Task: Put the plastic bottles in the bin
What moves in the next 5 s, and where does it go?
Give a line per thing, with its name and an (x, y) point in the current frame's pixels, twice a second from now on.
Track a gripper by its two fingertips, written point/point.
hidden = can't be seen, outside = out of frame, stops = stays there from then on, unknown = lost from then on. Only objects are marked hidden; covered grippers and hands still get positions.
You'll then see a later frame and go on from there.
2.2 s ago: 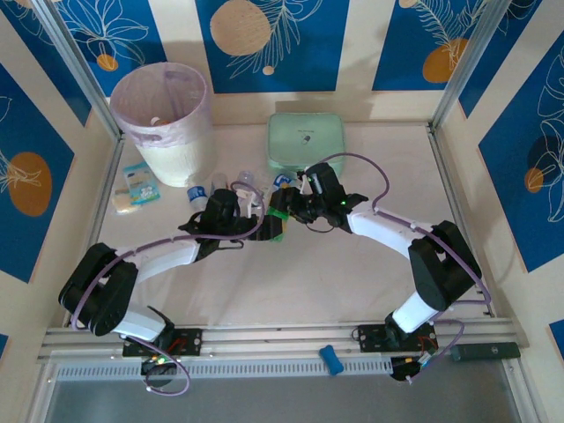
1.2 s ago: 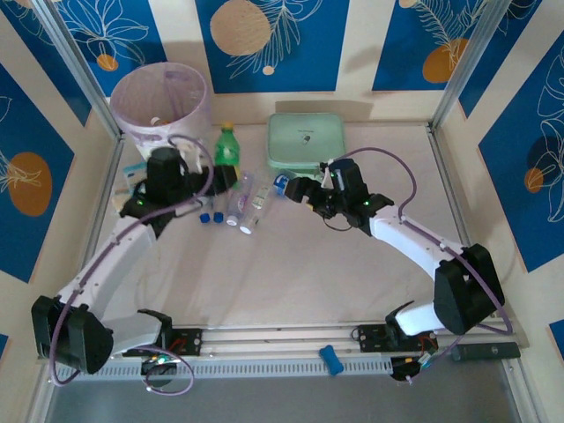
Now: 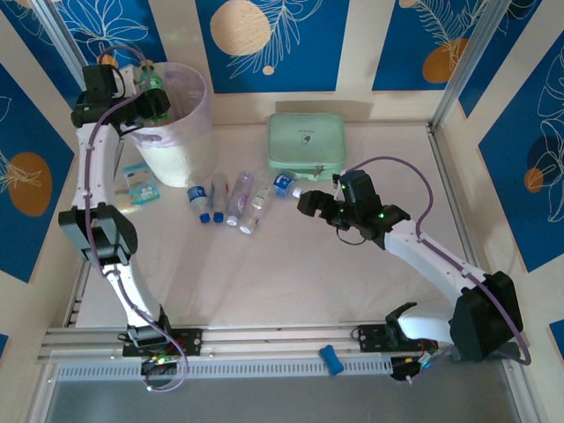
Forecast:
green plastic bottle: (153, 93) (172, 106) stops
blue-label bottle with white cap: (277, 182) (277, 182) (277, 182) (276, 182) (276, 182) (274, 183) (278, 188) (288, 190) (280, 189) (270, 193) (256, 188)
robot's left gripper: (149, 109)/(166, 102) (140, 103)/(167, 92) (170, 152)/(193, 143) (203, 214)/(223, 206) (204, 220)/(224, 211) (207, 222)/(227, 213) (217, 218)/(237, 209) (241, 212)/(260, 204) (260, 199)/(279, 191) (263, 197)/(278, 190) (258, 193)/(270, 189)
robot's right gripper: (302, 204)/(326, 213) (300, 205)/(325, 211) (283, 195)/(306, 190) (283, 194)/(300, 183) (291, 199)/(303, 189) (289, 200)/(295, 193) (294, 206)/(300, 201) (301, 213)/(307, 211) (283, 213)/(290, 211) (273, 219)/(279, 216) (265, 221)/(279, 215)

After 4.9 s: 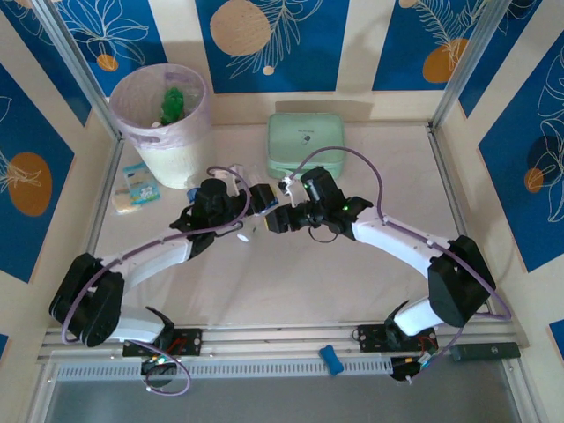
blue-label bottle with white cap: (263, 196) (228, 157) (177, 99) (157, 90) (165, 103) (174, 107) stops
clear bottle with white cap: (255, 214) (255, 214) (255, 214) (255, 214) (255, 214) (255, 214) (255, 214) (254, 214) (254, 212) (259, 213) (268, 218)
robot's left gripper: (262, 195)/(274, 190) (226, 161)/(240, 157) (167, 92)/(185, 91) (140, 87)/(157, 83) (141, 100)/(169, 91) (131, 87)/(163, 79) (176, 163)/(201, 155) (204, 219)/(225, 209) (206, 218)/(225, 209) (206, 220)/(226, 210) (222, 222)/(241, 214)
robot's right gripper: (267, 221)/(278, 216) (271, 215)/(290, 209) (279, 212)/(304, 209) (289, 211)/(316, 208) (292, 212)/(319, 209) (291, 211)/(318, 208) (279, 214)/(306, 217) (261, 206)/(285, 215) (258, 197)/(277, 207) (260, 198)/(274, 206) (268, 198)/(281, 205)

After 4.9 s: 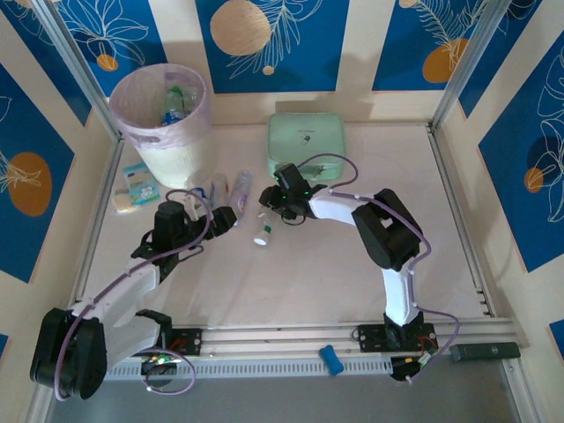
clear bottle with white cap: (267, 218) (274, 218) (279, 219) (280, 219) (281, 219) (266, 195) (240, 156) (200, 100) (152, 86) (148, 92) (150, 107)
robot's left gripper: (215, 222)/(235, 213) (252, 217)/(271, 214) (270, 216)/(287, 215) (279, 214)/(293, 214) (282, 213)/(293, 213) (281, 211)/(291, 211) (262, 188)/(273, 187) (197, 100)/(211, 100) (144, 86)/(160, 82) (137, 95)/(157, 86) (129, 88)/(158, 77)
robot's right gripper: (266, 200)/(279, 207) (271, 192)/(284, 198) (276, 196)/(288, 203) (279, 196)/(291, 204) (279, 195)/(290, 203) (285, 184)/(301, 200) (313, 185)/(331, 202) (314, 192)/(334, 209) (310, 199)/(331, 216) (312, 201)/(333, 217) (314, 200)/(336, 216)

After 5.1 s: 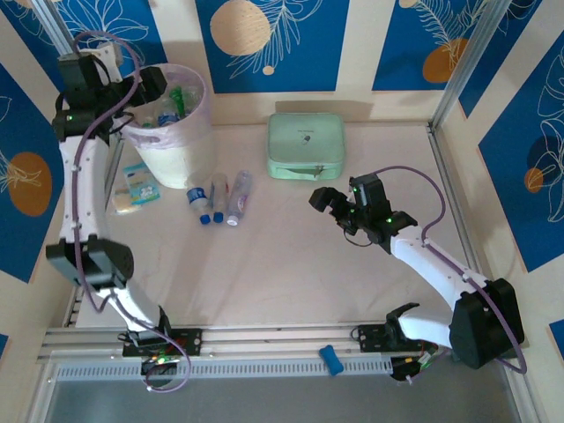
lilac bottle with white cap: (239, 197) (239, 197) (239, 197) (239, 197) (239, 197) (240, 198) (241, 198) (240, 187) (228, 161) (179, 108) (148, 77)
robot's left gripper: (131, 86)/(161, 76) (187, 135)/(216, 134) (223, 175)/(251, 177) (234, 186)/(259, 191) (233, 188)/(257, 194) (236, 195)/(256, 201) (238, 199)/(255, 204) (242, 195)/(253, 199) (234, 163)/(246, 167) (170, 107)/(184, 108) (140, 72)/(154, 71)
robot's right gripper: (314, 200)/(336, 216) (309, 203)/(331, 218) (302, 203)/(324, 218) (304, 202)/(327, 216) (315, 201)/(337, 217) (317, 200)/(339, 216) (317, 200)/(339, 216) (317, 200)/(340, 216) (311, 204)/(333, 220) (302, 200)/(324, 215) (299, 199)/(322, 213)

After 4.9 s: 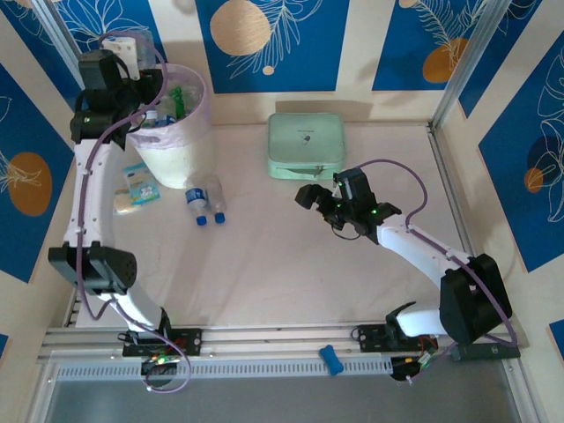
lilac bottle with white cap: (146, 75) (153, 86) (159, 97) (159, 109) stops
blue-label bottle with blue cap: (196, 200) (196, 200) (196, 200) (196, 200) (196, 200) (196, 200) (196, 200) (198, 200) (199, 200) (201, 194) (206, 172)
robot's left gripper: (141, 74)/(156, 74) (148, 86)/(161, 85) (138, 86)/(171, 82) (137, 111)/(171, 105) (169, 184)/(197, 175) (183, 216)/(211, 207) (184, 211)/(209, 206) (188, 205)/(209, 201) (193, 207)/(207, 203) (195, 201)/(208, 198) (200, 182)/(214, 180)
robot's right gripper: (299, 199)/(322, 213) (301, 199)/(324, 213) (302, 199)/(325, 213) (295, 196)/(318, 209) (289, 201)/(312, 214) (284, 202)/(308, 214) (289, 201)/(313, 213) (295, 201)/(319, 213) stops

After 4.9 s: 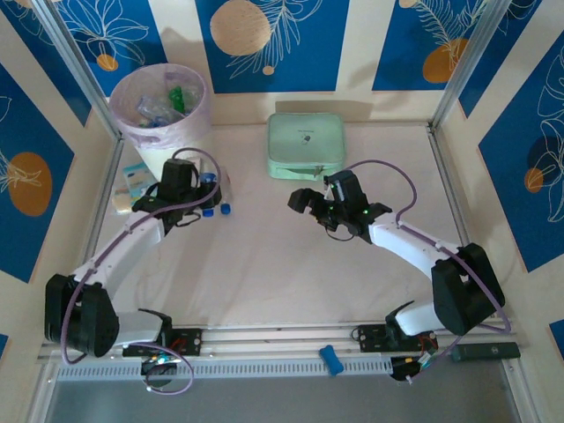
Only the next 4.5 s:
blue-label bottle with blue cap: (207, 186) (203, 115) (173, 74) (175, 87) (172, 101) stops
robot's left gripper: (202, 192)/(215, 191) (197, 123)/(212, 123) (166, 81)/(181, 79) (168, 94)/(182, 92) (154, 92)/(186, 87) (144, 104)/(179, 99) (184, 176)/(214, 172) (200, 205)/(227, 201) (212, 189)/(237, 186) (218, 186)/(238, 185)
robot's right gripper: (293, 202)/(315, 215) (297, 203)/(319, 215) (305, 202)/(328, 215) (309, 202)/(331, 215) (309, 202)/(331, 215) (303, 205)/(326, 218) (288, 203)/(312, 214) (284, 202)/(309, 212) (286, 205)/(312, 215) (288, 202)/(314, 212)

